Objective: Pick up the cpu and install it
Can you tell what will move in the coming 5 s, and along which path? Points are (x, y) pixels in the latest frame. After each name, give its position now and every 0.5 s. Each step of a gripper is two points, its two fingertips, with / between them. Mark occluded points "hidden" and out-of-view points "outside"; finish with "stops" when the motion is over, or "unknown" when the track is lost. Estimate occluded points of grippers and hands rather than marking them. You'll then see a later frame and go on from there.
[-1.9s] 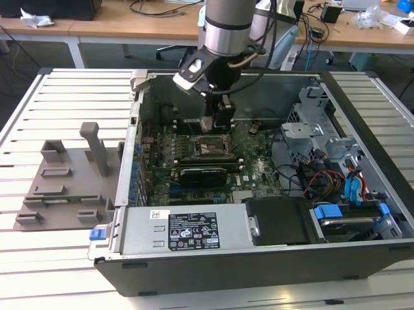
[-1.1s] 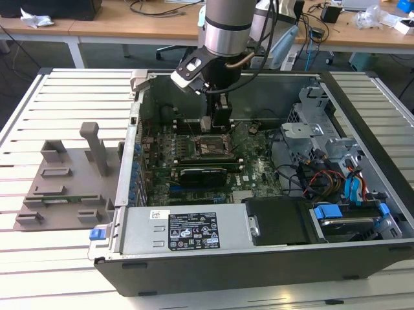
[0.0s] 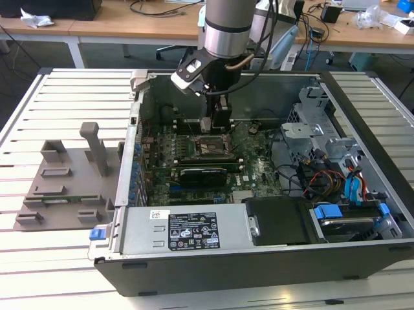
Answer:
silver square CPU: (212, 125) (211, 126) (211, 126) (211, 127) (211, 128) (211, 129) (211, 130) (211, 131) (211, 132) stops
gripper: (214, 134)/(211, 120) (214, 135)/(211, 121) (214, 136)/(211, 123) (213, 137)/(211, 124) (213, 138)/(211, 125) (213, 139)/(211, 126) (213, 140)/(211, 126) (212, 141)/(211, 128) (212, 142)/(211, 129) stops

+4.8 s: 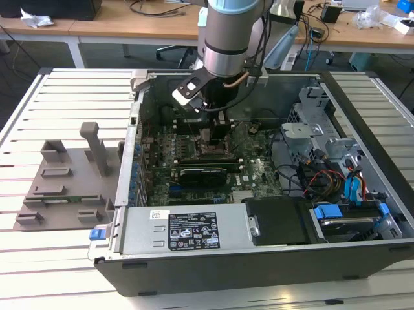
silver square CPU: (211, 135) (211, 136) (211, 137) (211, 138) (211, 140) (211, 141) (211, 143) stops
gripper: (213, 145)/(211, 131) (213, 145)/(211, 131) (213, 147)/(210, 133) (213, 148)/(210, 134) (213, 149)/(210, 136) (212, 151)/(210, 137) (213, 152)/(211, 139) stops

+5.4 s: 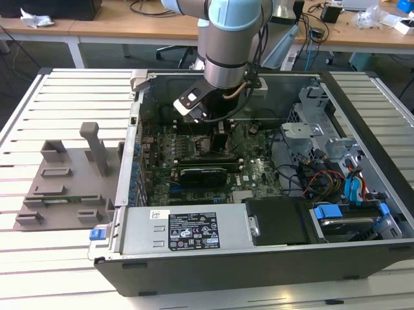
gripper: (214, 152)/(211, 136) (214, 147)/(212, 132) (213, 142)/(212, 135) (213, 138)/(213, 137) (213, 136)/(213, 135) (213, 133)/(213, 133) (214, 131)/(214, 131) (214, 129)/(214, 128) (214, 126)/(214, 126) stops

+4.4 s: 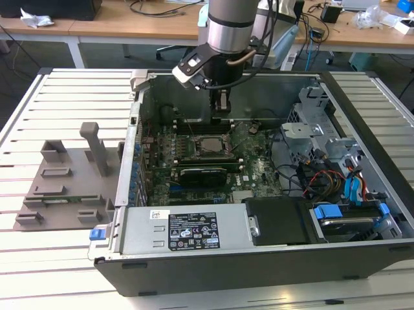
gripper: (214, 125)/(214, 125) (214, 124)/(214, 124) (215, 122)/(215, 122) (215, 120)/(215, 120) (215, 118)/(215, 117) (215, 117)/(215, 117) (215, 117)/(215, 117) (215, 117)/(215, 117) (217, 117)/(217, 117) (220, 117)/(219, 117) (224, 117)/(224, 117)

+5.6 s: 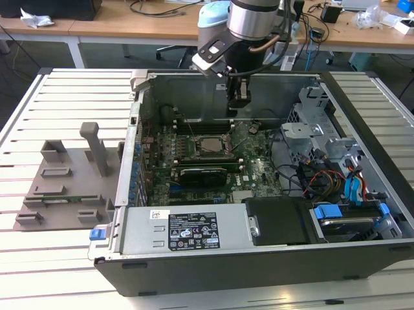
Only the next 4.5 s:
gripper: (230, 117)/(230, 117) (235, 117)/(235, 117) (241, 117)/(241, 117) (245, 117)/(245, 116) (250, 117)/(250, 116) (255, 117)/(255, 116) (260, 117)/(260, 116) (264, 117)/(264, 116) (267, 117)/(267, 116) (271, 117)/(271, 116)

